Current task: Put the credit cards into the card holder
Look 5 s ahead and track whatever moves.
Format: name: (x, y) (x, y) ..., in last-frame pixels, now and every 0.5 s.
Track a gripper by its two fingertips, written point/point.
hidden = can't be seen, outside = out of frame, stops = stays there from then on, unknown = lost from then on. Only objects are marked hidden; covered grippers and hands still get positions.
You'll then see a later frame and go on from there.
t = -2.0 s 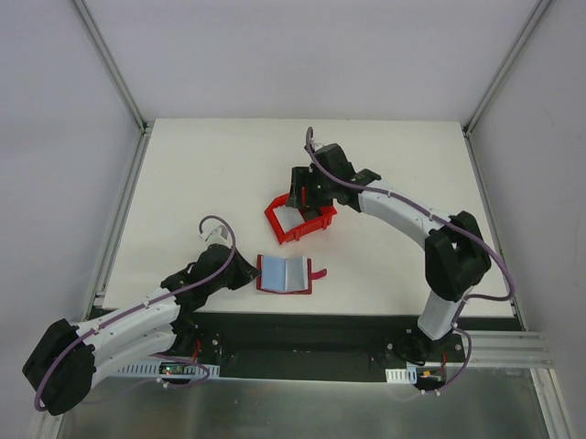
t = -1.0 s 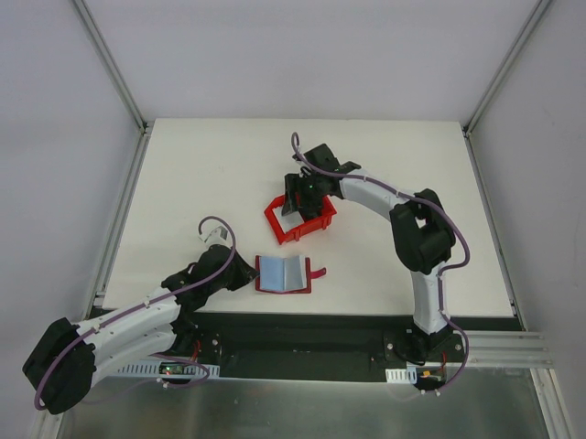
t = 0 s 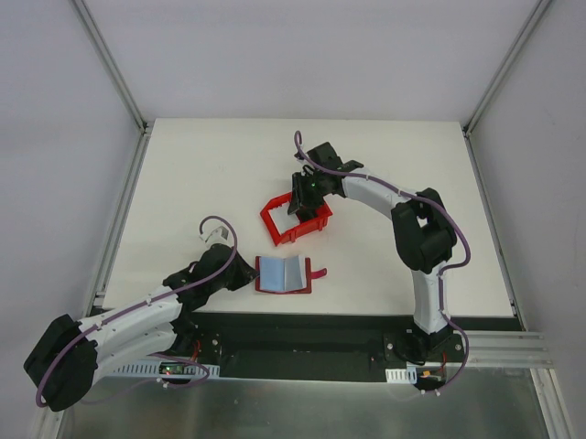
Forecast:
silver credit card: (287, 217) (286, 217) (284, 217) (283, 217) (281, 218) (281, 219) (282, 217) (290, 211) (297, 208) hidden hidden
robot's right gripper: (290, 212)/(294, 212) (290, 211)/(295, 211) (291, 210)/(293, 210) (291, 210)/(294, 210) (284, 209)/(297, 210) (281, 216)/(290, 216) (282, 213)/(289, 213) (288, 209)/(288, 209) (303, 194)/(303, 194) (306, 197)/(306, 197) (315, 200)/(315, 200)

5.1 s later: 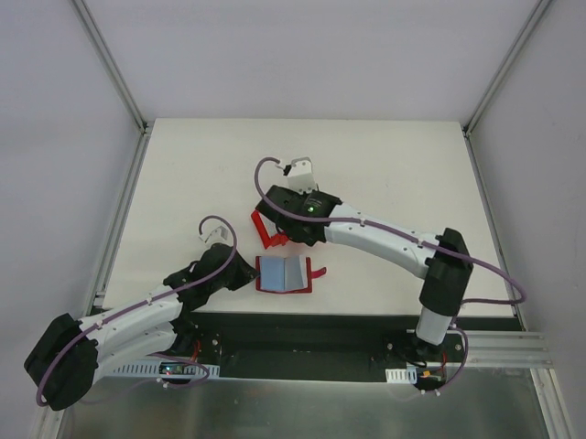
silver credit card: hidden (299, 257) (295, 273) (296, 274) (296, 274) (295, 274) (293, 274) (294, 276) (291, 277) (289, 278) (284, 278)
robot's right gripper: (316, 209)/(316, 209) (296, 261)/(296, 261) (294, 270)/(294, 270) (294, 268)/(294, 268) (293, 271)/(293, 271) (292, 267)/(292, 267) (289, 269)/(289, 269) (292, 272)/(292, 272) (284, 272)/(284, 272) (285, 273)/(294, 274) (279, 276)/(285, 276)

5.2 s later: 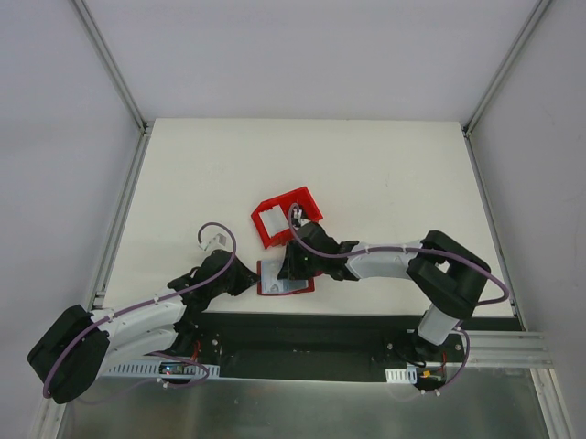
robot's right gripper: (279, 277)/(282, 277) (281, 276)/(289, 276) (266, 271)/(278, 268) (270, 275)/(283, 272) (270, 276)/(284, 272) (267, 276)/(282, 271) (270, 275)/(284, 271) (271, 273)/(284, 269) (269, 276)/(282, 271) (275, 274)/(285, 270) (275, 274)/(286, 270)

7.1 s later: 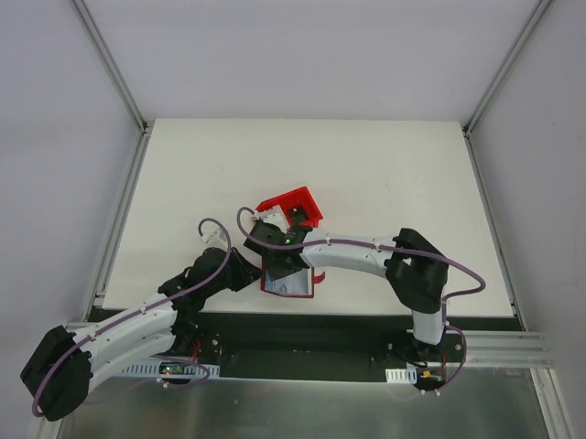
robot's right gripper: (277, 273)/(287, 269) (276, 273)/(286, 270) (272, 274)/(285, 271) (272, 276)/(288, 271) (278, 275)/(291, 270) (276, 277)/(290, 272) (270, 277)/(286, 272) (272, 278)/(289, 273) (282, 278)/(296, 272) (288, 285)/(303, 278) (277, 294)/(290, 283)

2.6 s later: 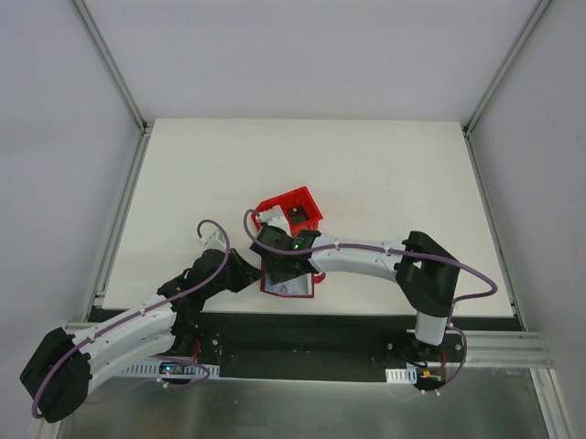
robot's right gripper: (275, 278)/(288, 273) (271, 278)/(286, 273) (273, 278)/(289, 272) (281, 278)/(296, 272) (284, 286)/(299, 278) (277, 294)/(290, 284) (279, 291)/(288, 284) (281, 289)/(289, 282) (292, 285)/(301, 280) (285, 288)/(297, 281) (279, 294)/(292, 285)

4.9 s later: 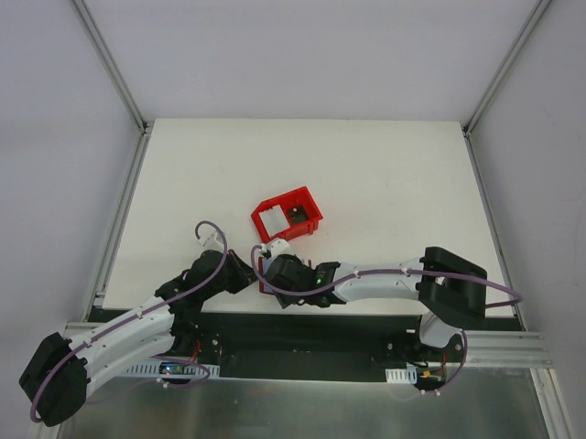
robot's right gripper: (279, 295)/(292, 285) (281, 289)/(292, 281) (287, 283)/(298, 276) (302, 277)/(314, 272) (282, 276)/(297, 270) (270, 283)/(286, 275) (280, 278)/(291, 273) (303, 270)/(311, 267) (304, 265)/(316, 262) (279, 215)/(297, 211) (272, 221)/(289, 218)

